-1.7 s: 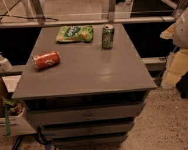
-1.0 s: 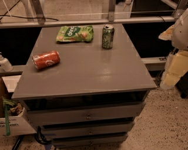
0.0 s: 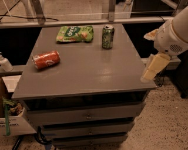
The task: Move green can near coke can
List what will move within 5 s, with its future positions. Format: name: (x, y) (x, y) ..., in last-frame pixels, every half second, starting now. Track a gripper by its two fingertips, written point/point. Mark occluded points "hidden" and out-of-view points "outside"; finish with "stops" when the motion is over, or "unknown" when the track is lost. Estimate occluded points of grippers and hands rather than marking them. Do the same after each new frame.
robot gripper: (143, 80)/(144, 37) (133, 73)/(139, 35) (128, 67)/(137, 33) (127, 64)/(136, 33) (125, 62)/(136, 31) (121, 56)/(132, 28) (115, 52)/(127, 28) (109, 50)/(121, 29) (103, 48)/(113, 29) (99, 44)/(105, 30) (99, 42)/(103, 31)

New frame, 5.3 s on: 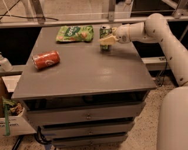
green can: (106, 37) (103, 37) (101, 37) (92, 37) (81, 38) (75, 43) (69, 47) (66, 48) (64, 49) stops
robot gripper: (99, 42)/(103, 31) (96, 42)/(100, 30) (94, 42)/(98, 30) (85, 42)/(90, 30) (74, 43)/(79, 32) (68, 48)/(72, 36) (62, 52)/(66, 40) (60, 52)/(64, 41) (57, 53)/(62, 42) (57, 54)/(62, 42) (57, 55)/(62, 42)

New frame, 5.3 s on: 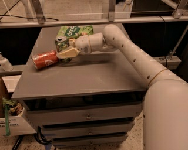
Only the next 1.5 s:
robot gripper: (57, 56)/(62, 42) (63, 60)/(64, 40) (73, 60)/(71, 37) (81, 57)/(77, 35)

